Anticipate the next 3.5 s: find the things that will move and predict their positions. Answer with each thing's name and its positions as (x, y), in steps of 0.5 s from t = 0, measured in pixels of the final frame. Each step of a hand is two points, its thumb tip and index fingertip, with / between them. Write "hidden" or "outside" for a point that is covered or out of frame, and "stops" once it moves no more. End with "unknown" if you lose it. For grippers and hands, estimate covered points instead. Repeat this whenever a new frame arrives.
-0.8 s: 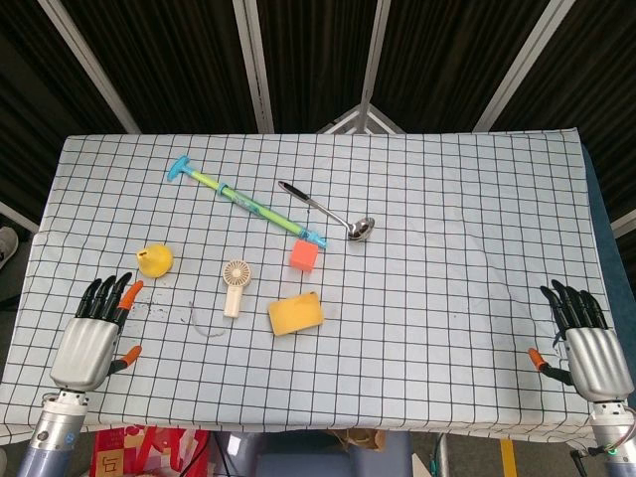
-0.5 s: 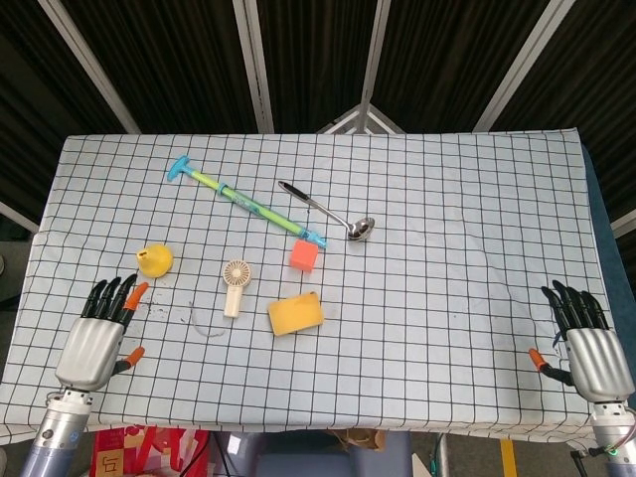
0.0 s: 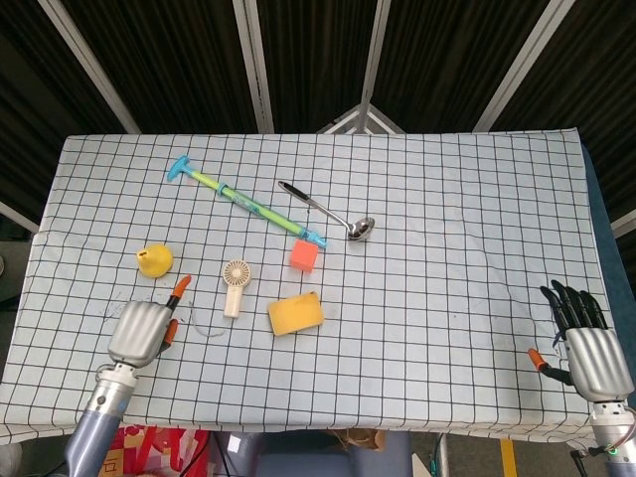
left robot hand: (175, 321)/(189, 277) (199, 320)/(213, 282) (219, 319)/(233, 286) (221, 321)/(235, 287) (221, 322)/(235, 287) (222, 324)/(237, 286) (220, 320)/(233, 286) (202, 315)/(209, 255)

